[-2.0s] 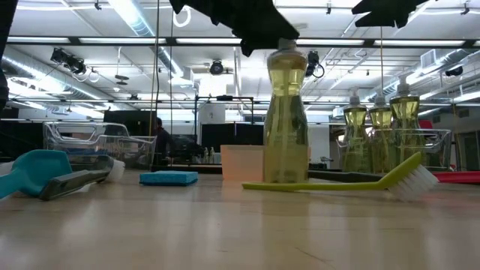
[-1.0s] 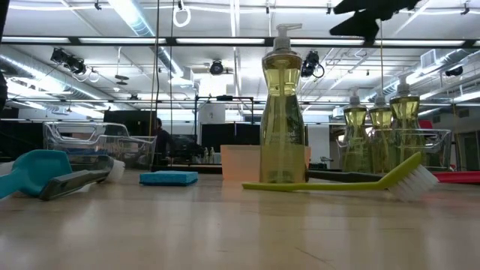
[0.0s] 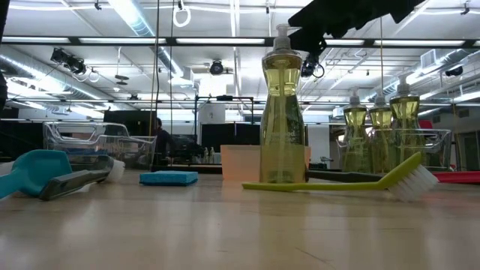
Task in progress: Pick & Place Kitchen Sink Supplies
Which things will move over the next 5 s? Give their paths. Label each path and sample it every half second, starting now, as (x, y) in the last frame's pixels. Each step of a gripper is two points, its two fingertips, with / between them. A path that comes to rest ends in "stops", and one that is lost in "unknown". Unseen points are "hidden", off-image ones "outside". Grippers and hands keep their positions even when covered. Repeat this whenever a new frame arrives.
yellow soap pump bottle: (283, 107) (283, 107) (283, 107) (281, 109) (281, 102) (299, 65) (328, 69) (356, 72) (370, 80) (375, 98) (376, 110)
robot's right gripper: (290, 25)/(280, 45) (276, 36)/(270, 53) (275, 42)/(272, 49) (272, 42)/(271, 47) (274, 41)/(276, 45) (299, 7)/(301, 13) (325, 15)/(329, 18) (346, 25)/(352, 26) (355, 27)/(362, 27) (357, 50)/(365, 50) (360, 67)/(367, 67)

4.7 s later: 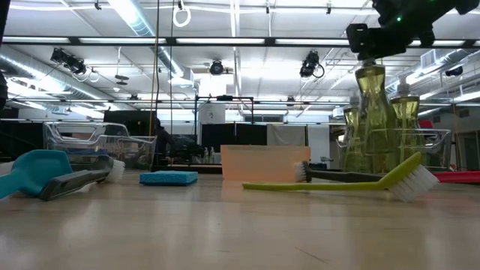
yellow soap pump bottle: (376, 106) (377, 114) (378, 121) (379, 127) (382, 127) (385, 126) stops
robot's left gripper: outside outside outside outside outside outside outside outside outside outside (257, 19)/outside
robot's right gripper: (359, 57)/(367, 56) (359, 70)/(367, 70) (354, 71)/(366, 72) (348, 68)/(366, 66) (350, 31)/(368, 28) (358, 1)/(375, 4) outside outside outside outside/(360, 24) (358, 63)/(355, 76)

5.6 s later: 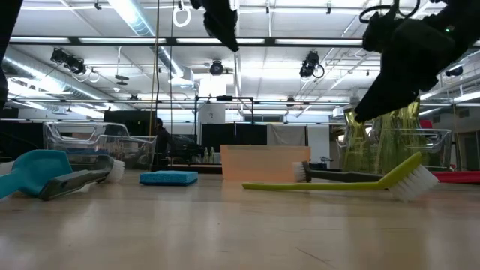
dark grey dish brush: (347, 176) (347, 176) (347, 176) (340, 175) (328, 166) (294, 127) (264, 92) (273, 106) (265, 131) (267, 146) (272, 160)
robot's left gripper: (234, 47)/(230, 28) (236, 50)/(234, 35) (235, 50)/(234, 35) (235, 49)/(233, 33) outside outside outside stops
robot's right gripper: (356, 114)/(357, 122) (359, 153)/(362, 154) (351, 179)/(358, 178) (354, 185)/(357, 184) (349, 181)/(350, 181) (300, 128)/(301, 128) (269, 98)/(269, 99) (276, 110)/(277, 110) (271, 134)/(272, 134) (264, 148)/(269, 150) (256, 128)/(265, 132)

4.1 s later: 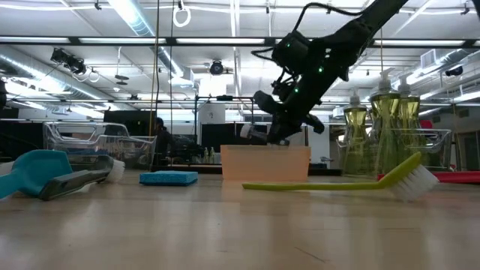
dark grey dish brush: (264, 136) (268, 149) (273, 163) (276, 173) stops
lime green dish brush: (345, 181) (345, 181) (345, 181) (345, 181) (345, 181) (345, 181) (345, 181) (343, 181) (319, 159) (280, 119) (261, 106)
robot's right gripper: (268, 140)/(269, 140) (263, 148)/(270, 150) (256, 117)/(264, 122) (295, 71)/(296, 82) (324, 91)/(321, 104) (344, 146)/(337, 155) (345, 191)/(340, 192) (346, 195)/(346, 195) (339, 187)/(339, 188) (274, 126)/(275, 127) (251, 107)/(253, 108)

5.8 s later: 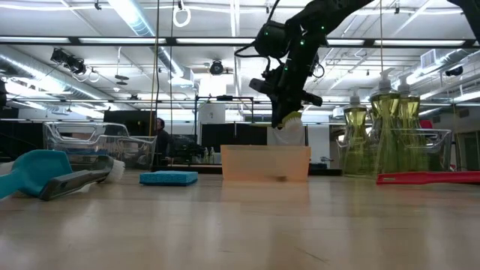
lime green dish brush: (278, 121) (281, 122) (273, 168) stops
robot's left gripper: outside outside (179, 3)/outside outside outside outside stops
robot's right gripper: (275, 126)/(277, 126) (278, 127)/(280, 127) (274, 126)/(284, 128) (272, 127)/(284, 128) (279, 119)/(289, 120) (317, 75)/(324, 80) (361, 54)/(365, 62) (414, 32)/(417, 43) outside outside outside

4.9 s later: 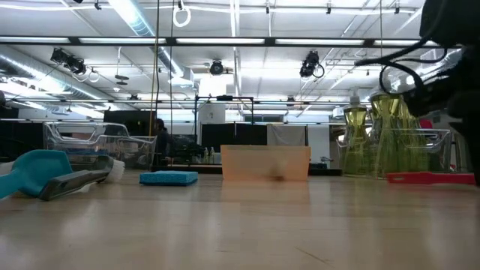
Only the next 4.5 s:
red-handled scrubber: (454, 178) (457, 179) (457, 179) (457, 179) (455, 179) (444, 170) (387, 110) (330, 51) (285, 3) hidden
robot's right gripper: outside (476, 170)/(478, 167) (469, 169)/(474, 158) outside outside outside (390, 120)/(391, 121) (316, 50)/(318, 52) outside outside

